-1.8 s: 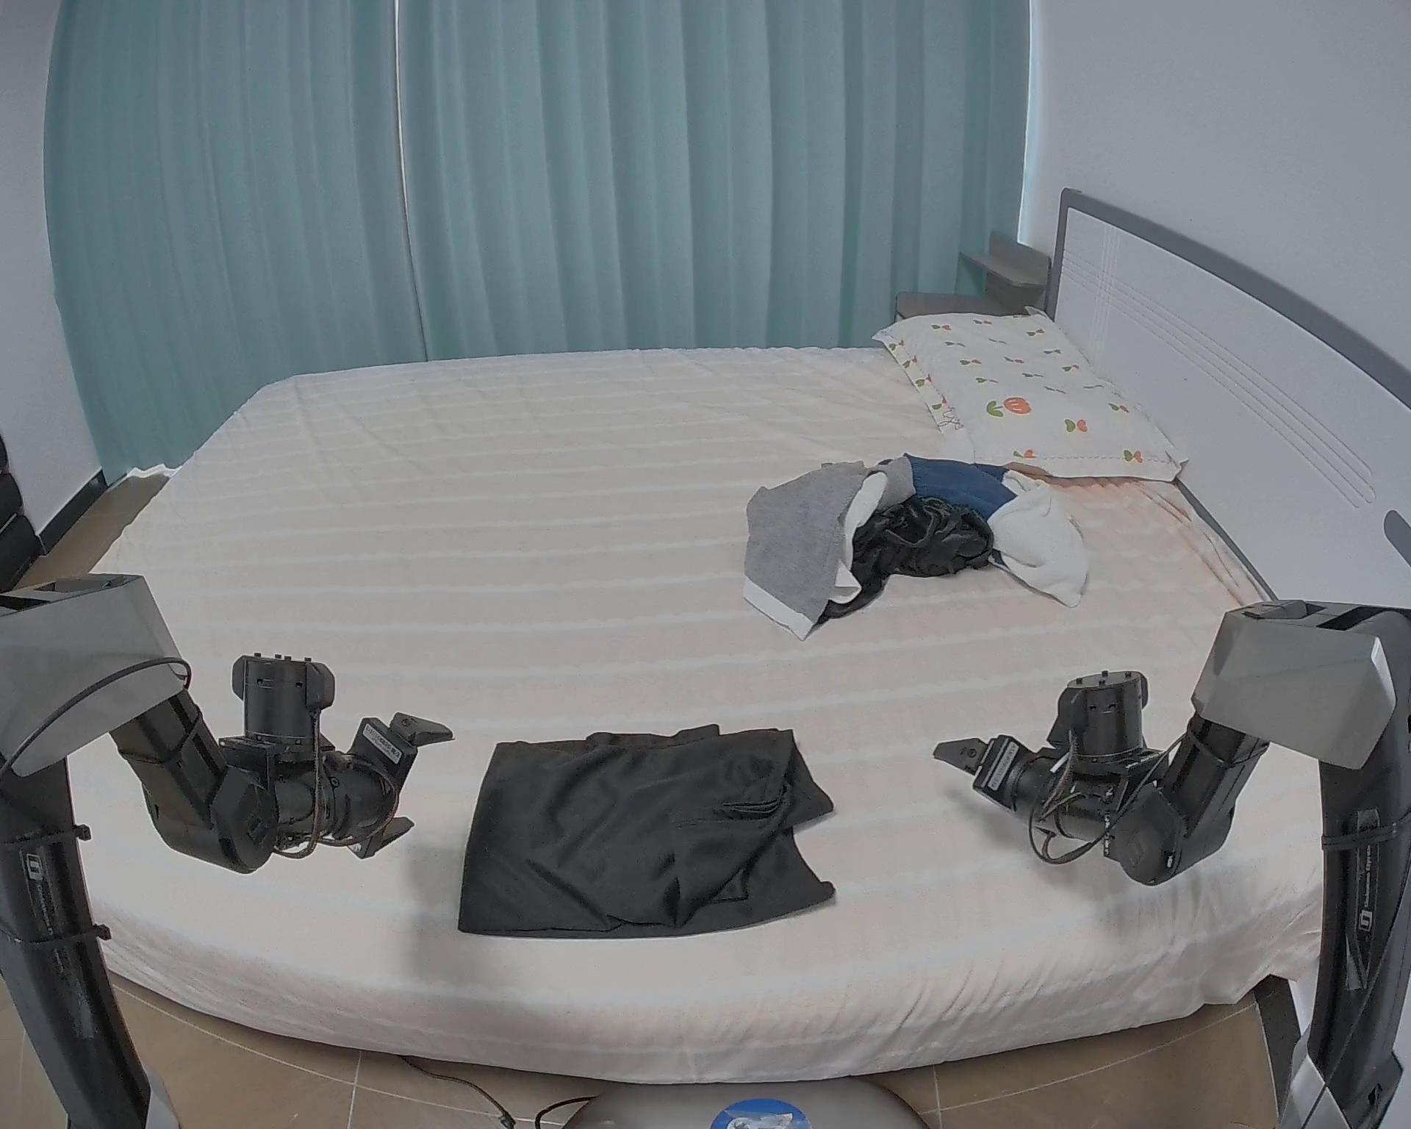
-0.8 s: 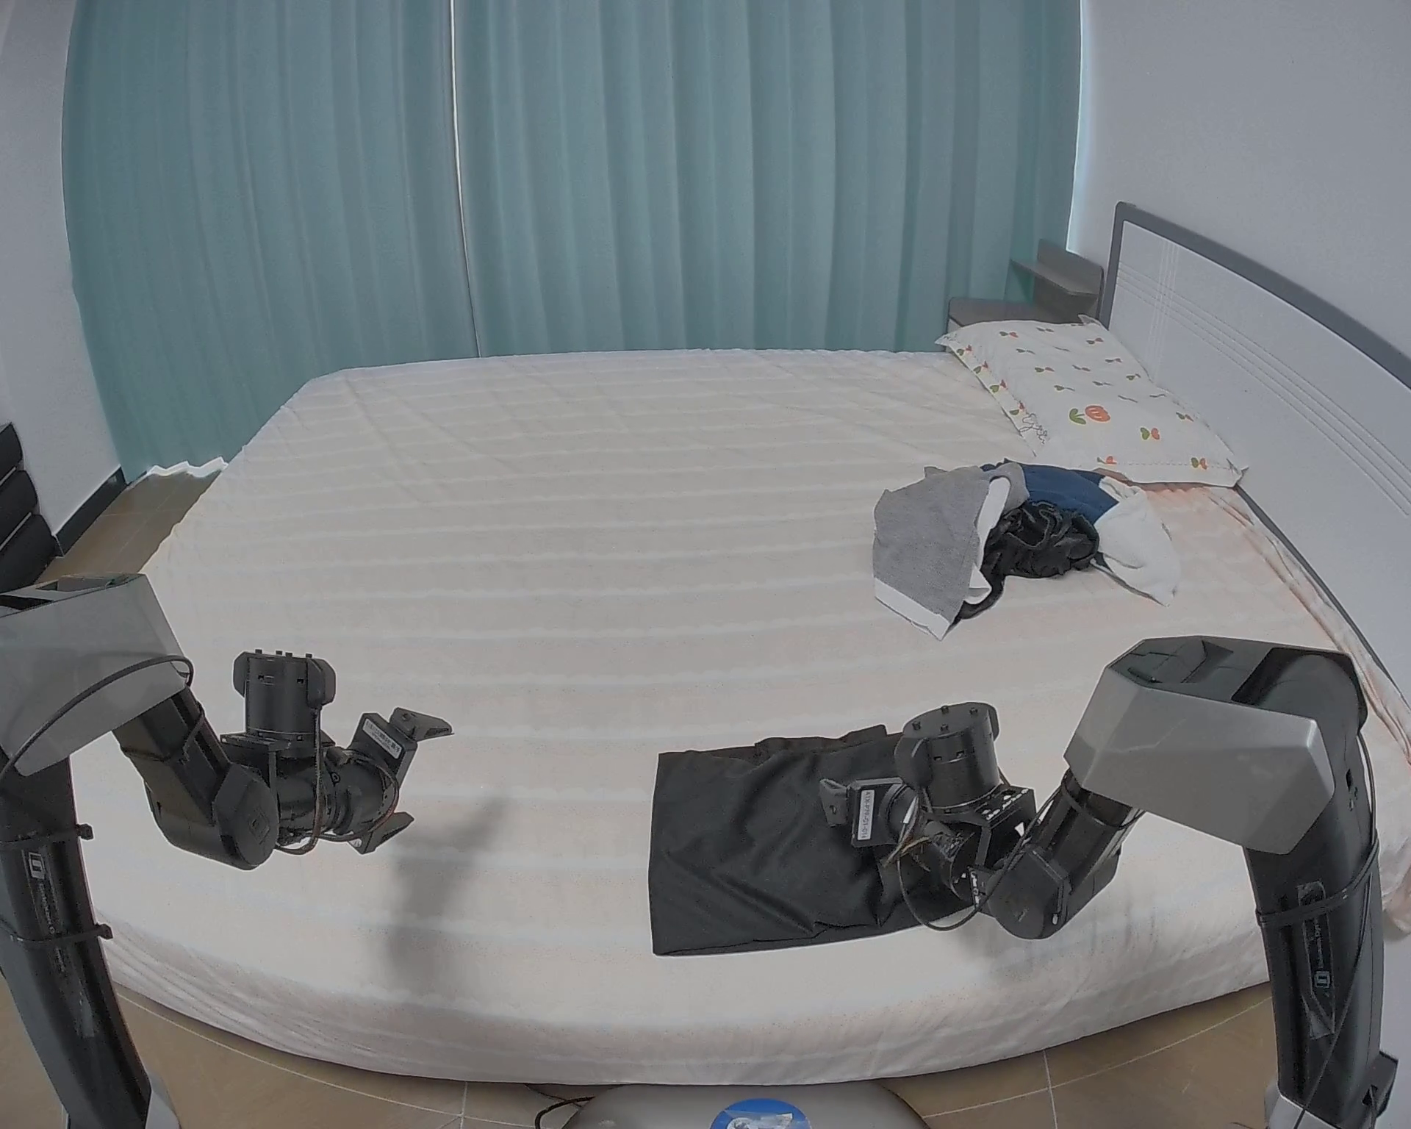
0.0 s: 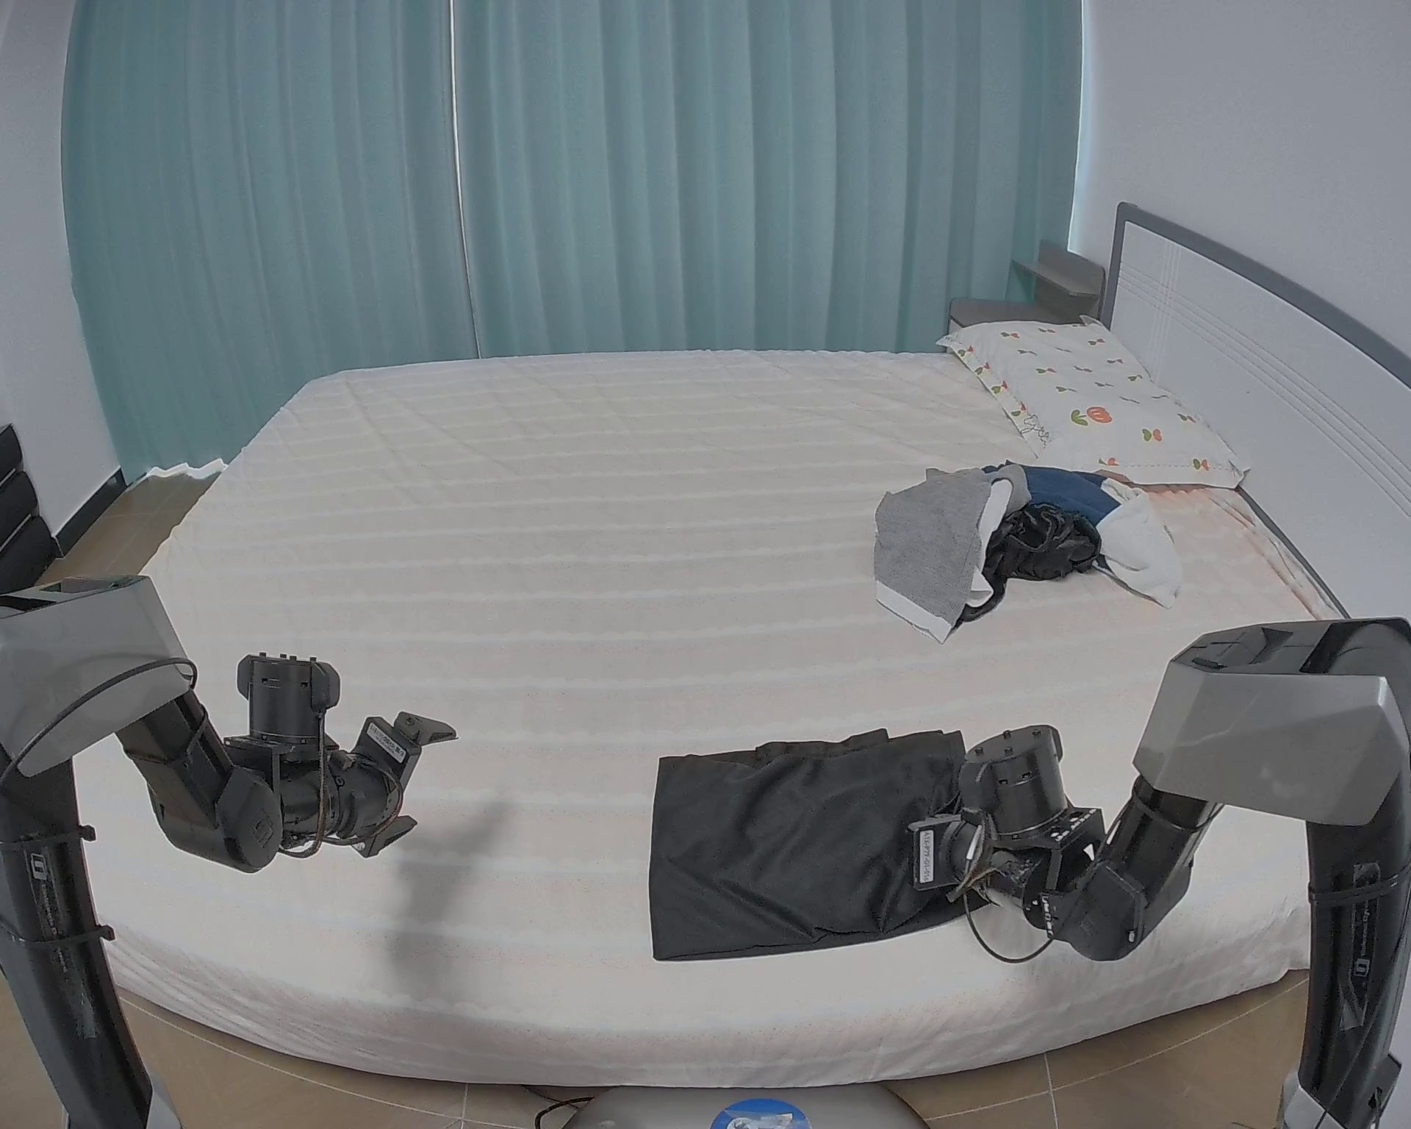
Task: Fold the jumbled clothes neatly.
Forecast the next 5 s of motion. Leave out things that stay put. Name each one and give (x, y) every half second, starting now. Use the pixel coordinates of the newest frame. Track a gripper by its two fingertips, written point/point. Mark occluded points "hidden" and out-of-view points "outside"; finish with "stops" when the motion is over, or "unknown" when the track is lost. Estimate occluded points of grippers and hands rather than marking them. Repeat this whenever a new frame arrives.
folded black trousers: (827, 844) (827, 844) (827, 845) (828, 854) (831, 875) (832, 875) (834, 873) (835, 870) (832, 852) (829, 835) (828, 828)
robot's right gripper: (936, 814)/(943, 813) (987, 847)/(993, 846) (966, 842)/(1041, 830) (944, 738)/(1013, 768) (929, 742)/(992, 780) (956, 764)/(960, 766) (981, 741)/(984, 743) (973, 731)/(996, 752) (965, 773)/(1022, 811) (959, 836)/(1018, 848) (1002, 852)/(1006, 853)

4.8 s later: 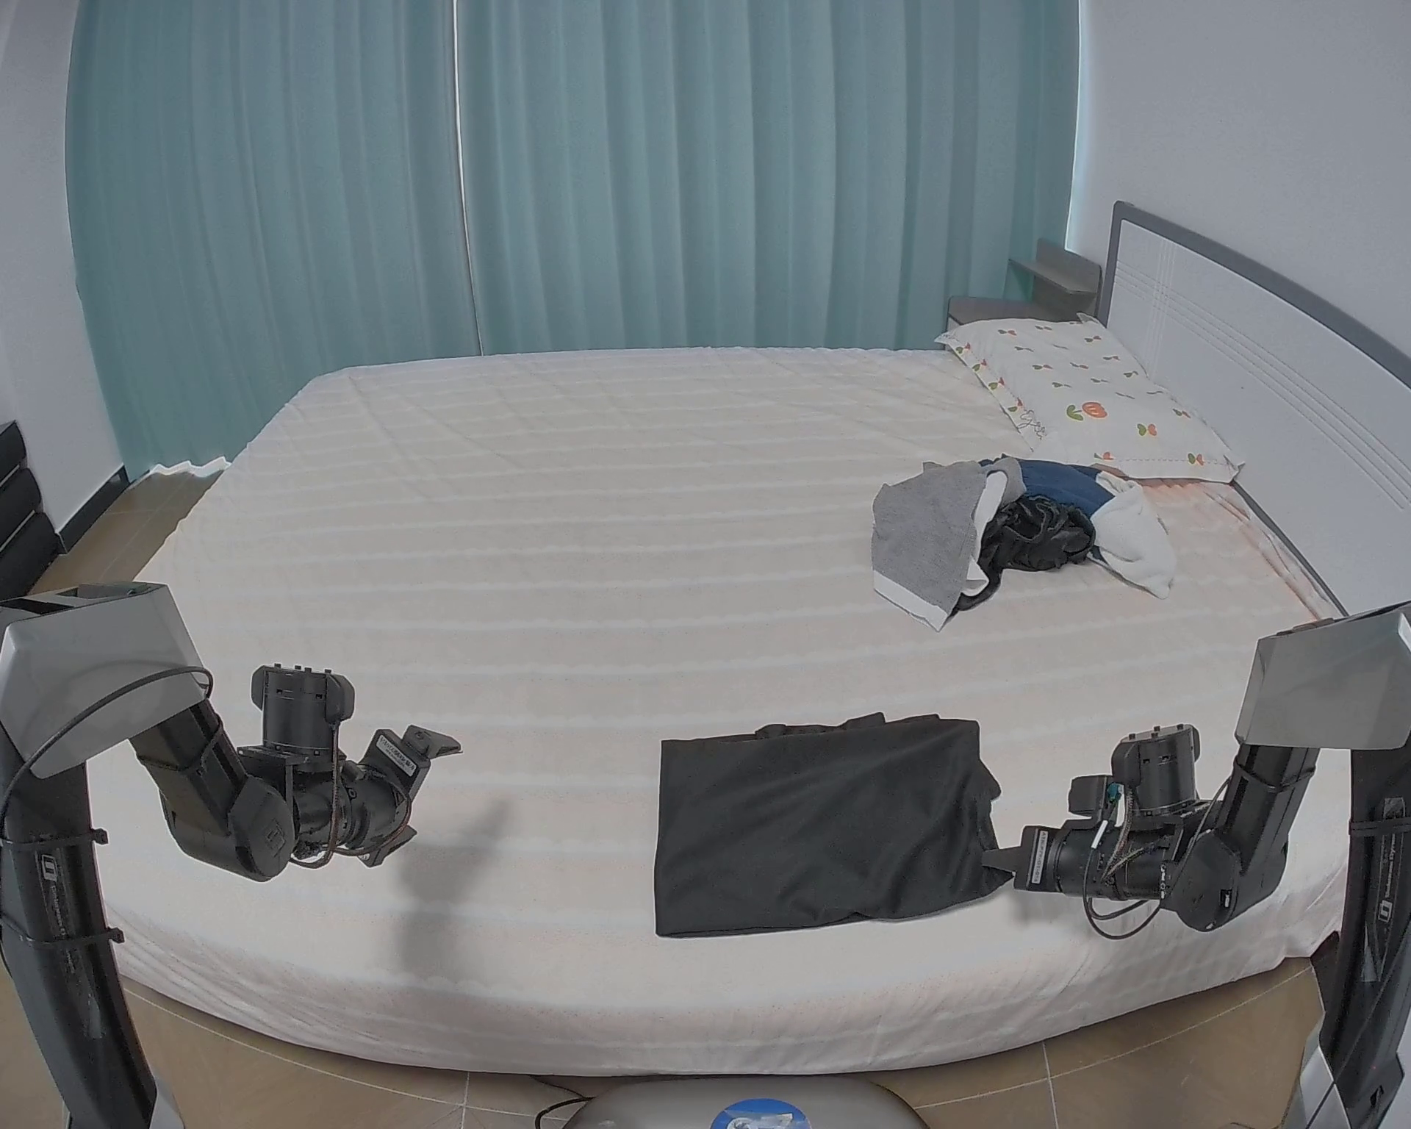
folded black trousers: (827, 825) (830, 832) (833, 839) (836, 847) (837, 854) (839, 856) (841, 856) (842, 853) (842, 841) (842, 830) (829, 821)
robot's left gripper: (413, 827)/(456, 746) (414, 825)/(456, 744) (414, 825)/(456, 745) (414, 826)/(457, 745) (415, 827)/(459, 747) (415, 828)/(459, 747) (416, 828)/(460, 748) (416, 828)/(459, 748) (415, 828)/(458, 748) (420, 821)/(464, 742) (450, 819)/(497, 741)
robot's right gripper: (988, 849)/(992, 849) (1015, 858)/(1018, 858) (992, 863)/(1046, 863) (974, 730)/(1033, 762) (946, 716)/(999, 760) (973, 738)/(976, 740) (988, 736)/(991, 738) (995, 733)/(997, 736) (973, 711)/(1021, 760) (989, 696)/(1030, 756) (986, 696)/(1027, 757)

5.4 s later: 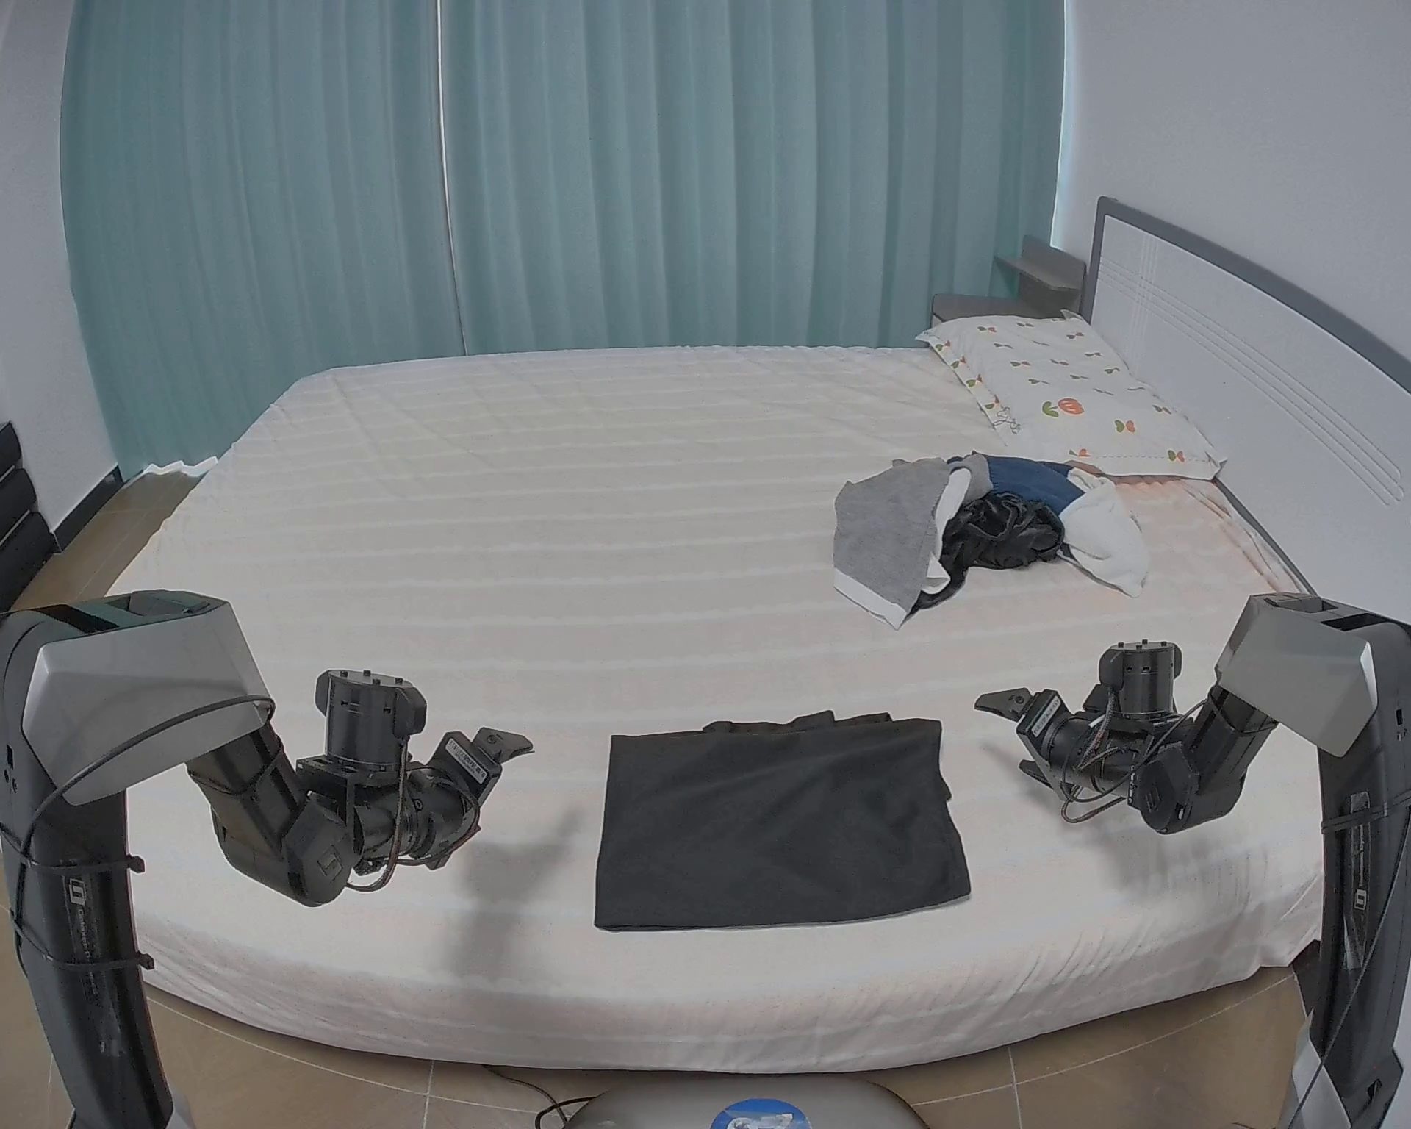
folded black trousers: (778, 822) (688, 825) (683, 840) (683, 840) (681, 840) (678, 840) (677, 839) (674, 839) (662, 843) (654, 847) (648, 851)
robot's left gripper: (474, 821)/(524, 744) (476, 817)/(530, 746) (478, 813)/(549, 771) (498, 830)/(572, 794) (511, 829)/(560, 805) (523, 817)/(529, 814) (518, 814)/(523, 812) (503, 812)/(508, 809) (494, 813)/(499, 809) (487, 816)/(492, 812) (482, 825)/(486, 822)

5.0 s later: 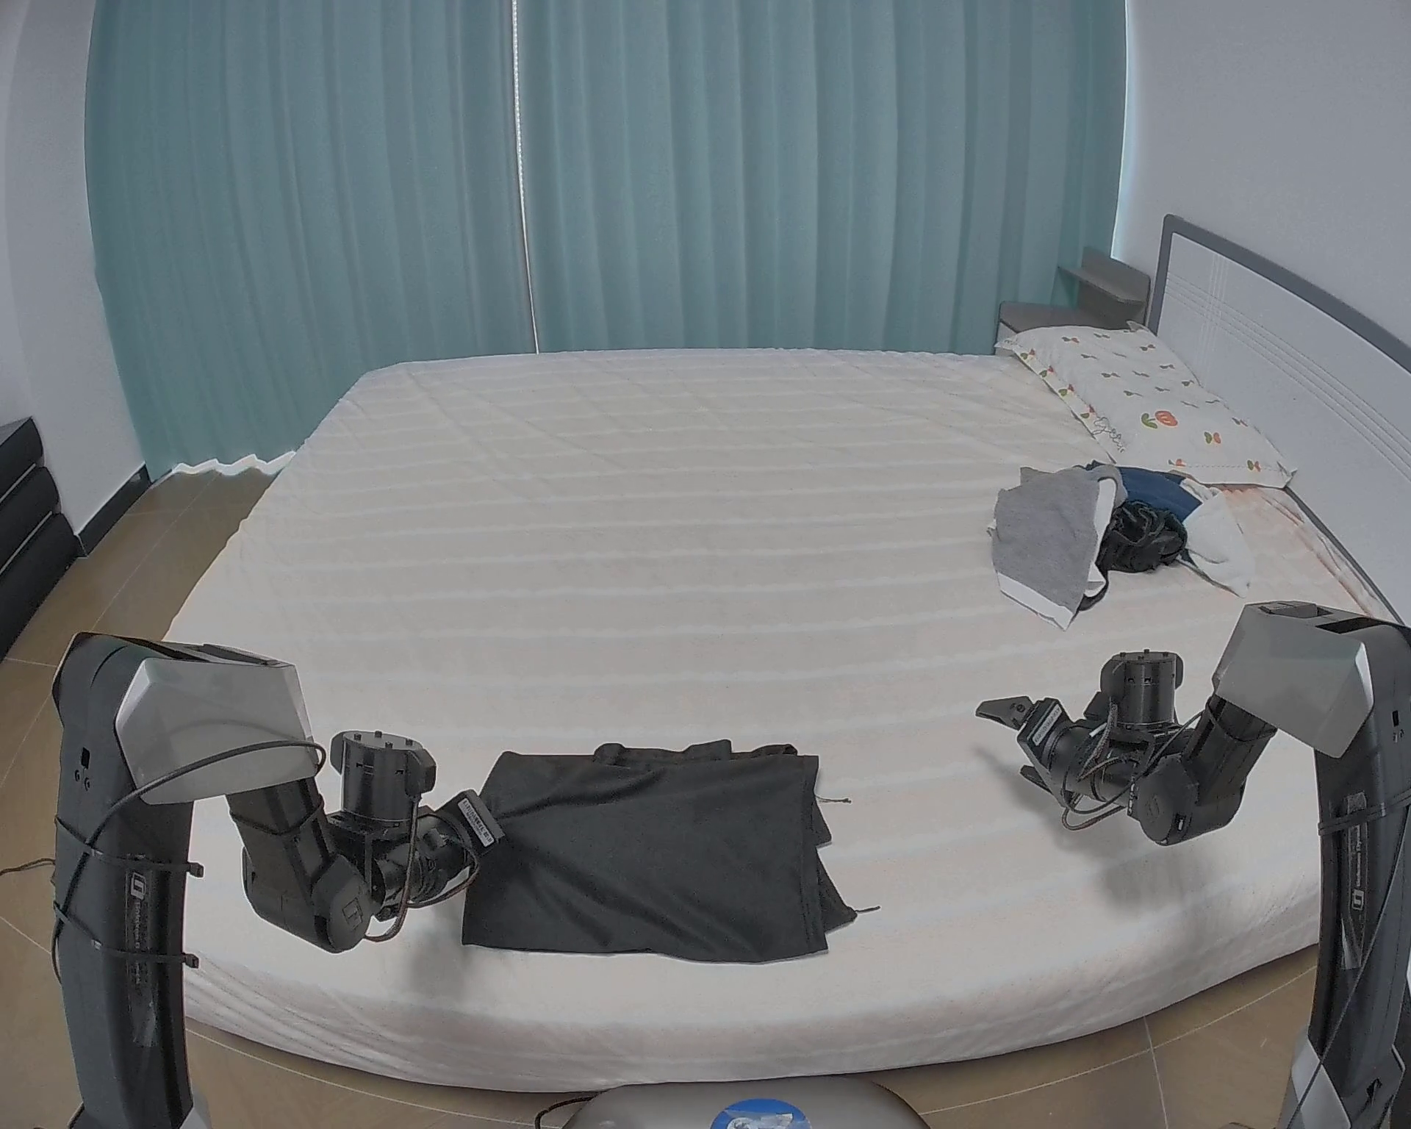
robot's left gripper: (482, 825)/(486, 822) (483, 833)/(488, 829) (489, 840)/(494, 837) (460, 851)/(531, 803) (491, 790)/(530, 762) (483, 775)/(487, 772) (427, 757)/(430, 754) (336, 706)/(339, 702) (225, 655)/(229, 652) (167, 772)/(175, 768) (65, 884)/(133, 934)
robot's right gripper: (984, 703)/(1025, 762) (983, 703)/(1025, 762) (984, 703)/(1025, 762) (984, 704)/(1025, 762) (983, 703)/(1025, 762) (984, 703)/(1025, 762) (997, 697)/(1039, 757) (1044, 664)/(1094, 724) (1138, 648)/(1199, 691) (1264, 757)/(1320, 760) (1317, 939)/(1381, 875)

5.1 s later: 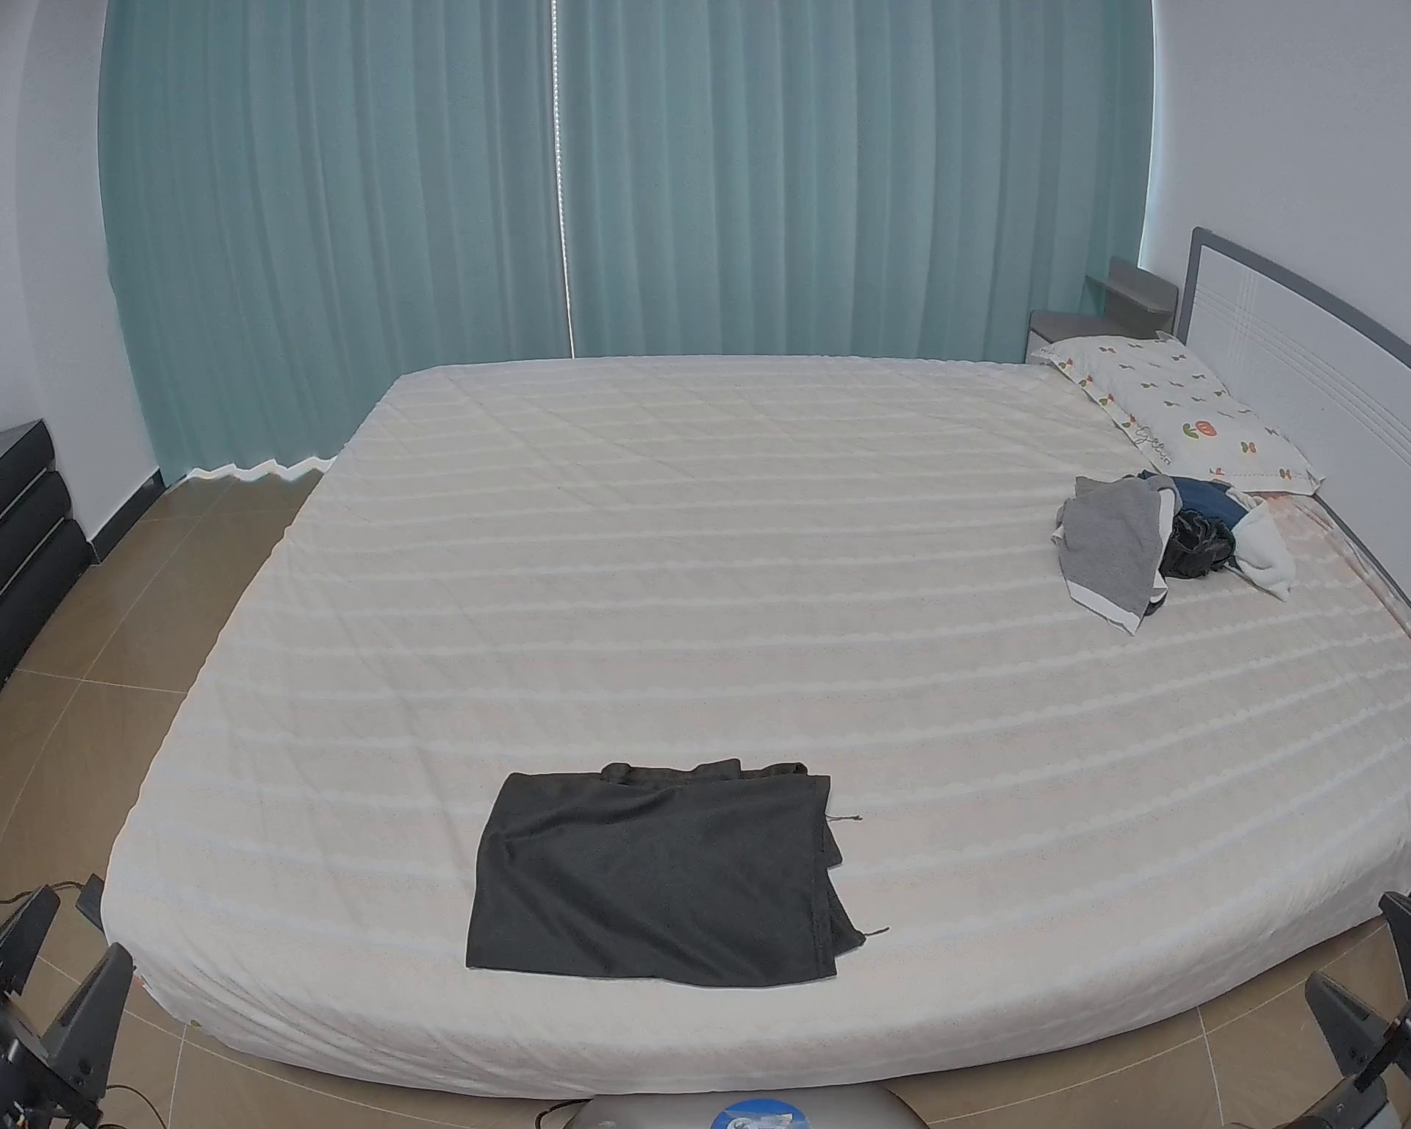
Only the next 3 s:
robot's left gripper: (51, 888)/(120, 946) (1, 877)/(76, 931) (4, 879)/(88, 913) (77, 933)/(177, 986) (85, 947)/(188, 1001) (75, 943)/(177, 1002) (74, 943)/(176, 1002)

